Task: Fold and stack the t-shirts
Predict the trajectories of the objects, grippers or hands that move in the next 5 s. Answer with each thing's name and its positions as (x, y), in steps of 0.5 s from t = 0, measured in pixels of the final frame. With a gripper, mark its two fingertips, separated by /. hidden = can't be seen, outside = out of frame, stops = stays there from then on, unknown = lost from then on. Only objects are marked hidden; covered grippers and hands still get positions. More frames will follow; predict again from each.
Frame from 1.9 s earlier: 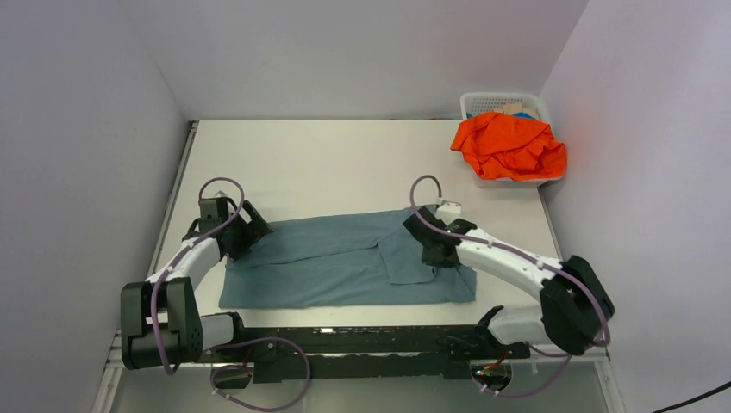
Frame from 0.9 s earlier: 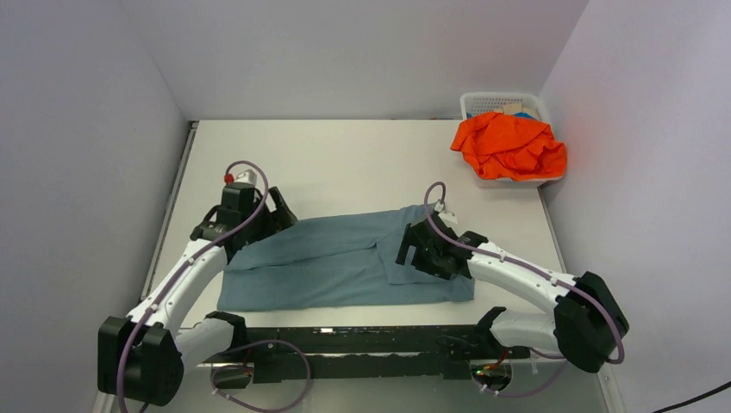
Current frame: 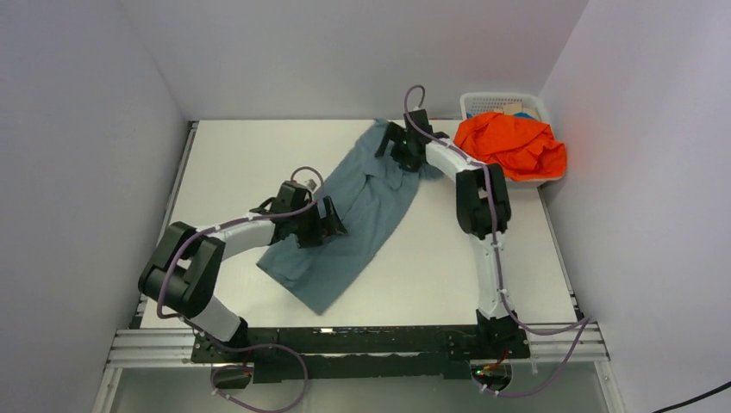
grey-blue t-shirt: (351, 218) (356, 217) (359, 217) (359, 217) (359, 217) (359, 220) (362, 217) (364, 206) (364, 194) stops
robot's left gripper: (323, 243)/(348, 233) (351, 259)/(376, 253) (323, 250)/(352, 248) (294, 298)/(318, 297) (306, 302)/(306, 302) (306, 302)/(306, 302) (310, 310)/(310, 310) (325, 235)/(325, 235) (328, 194)/(328, 194) (330, 183)/(331, 183) (312, 181)/(340, 178)
robot's right gripper: (375, 158)/(399, 169) (360, 143)/(382, 148) (376, 155)/(405, 155) (370, 271)/(399, 261) (366, 320)/(389, 304) (383, 309)/(386, 307) (386, 320)/(387, 320) (387, 253)/(388, 252) (395, 211)/(397, 211) (397, 196)/(398, 196) (387, 184)/(416, 186)

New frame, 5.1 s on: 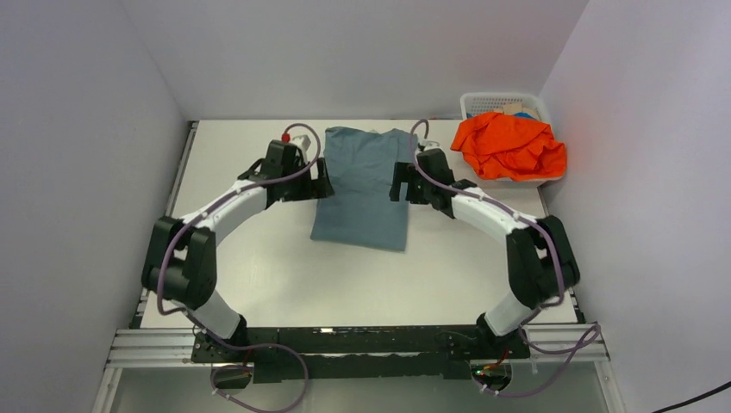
grey-blue t-shirt: (364, 189) (365, 189) (365, 193) (364, 207) (354, 241) (360, 216) (360, 208) stops
robot's left gripper: (306, 196)/(334, 193) (304, 240)/(324, 235) (320, 239)/(323, 239) (320, 250)/(320, 250) (306, 303)/(306, 303) (311, 237)/(311, 237) (315, 180)/(315, 180) (323, 169)/(323, 169) (309, 161)/(336, 153) (334, 171)/(357, 165) (331, 178)/(355, 173)
robot's right gripper: (390, 194)/(419, 196) (387, 246)/(413, 248) (388, 247)/(402, 248) (392, 259)/(393, 259) (384, 303)/(385, 303) (391, 239)/(393, 239) (405, 193)/(406, 193) (404, 181)/(405, 182) (393, 163)/(417, 170) (372, 163)/(390, 174) (378, 165)/(397, 177)

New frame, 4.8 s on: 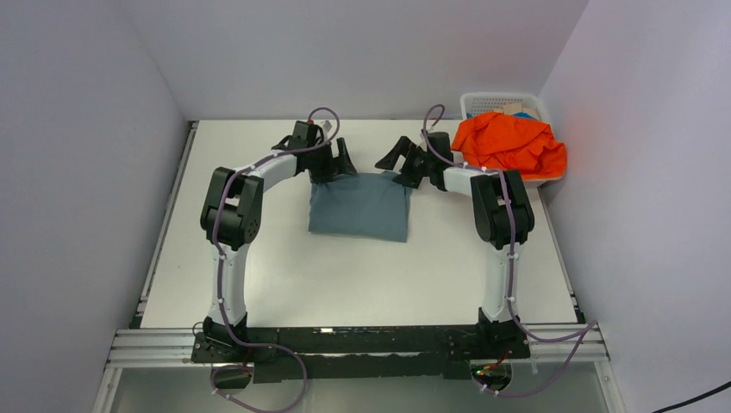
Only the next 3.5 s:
grey-blue t-shirt: (360, 205) (360, 205) (360, 205) (352, 196) (291, 164) (243, 154) (234, 154) (234, 154)
robot's left gripper: (333, 180)/(356, 174) (310, 164)/(337, 161) (310, 206)/(331, 203) (326, 190)/(326, 190) (253, 148)/(254, 148) (205, 146)/(205, 146) (177, 136)/(209, 133) (234, 165)/(267, 157)
robot's right gripper: (377, 166)/(394, 180) (405, 161)/(429, 168) (435, 196)/(464, 204) (433, 203)/(463, 210) (441, 204)/(472, 210) (445, 204)/(477, 210) (447, 203)/(479, 210) (446, 209)/(477, 217)

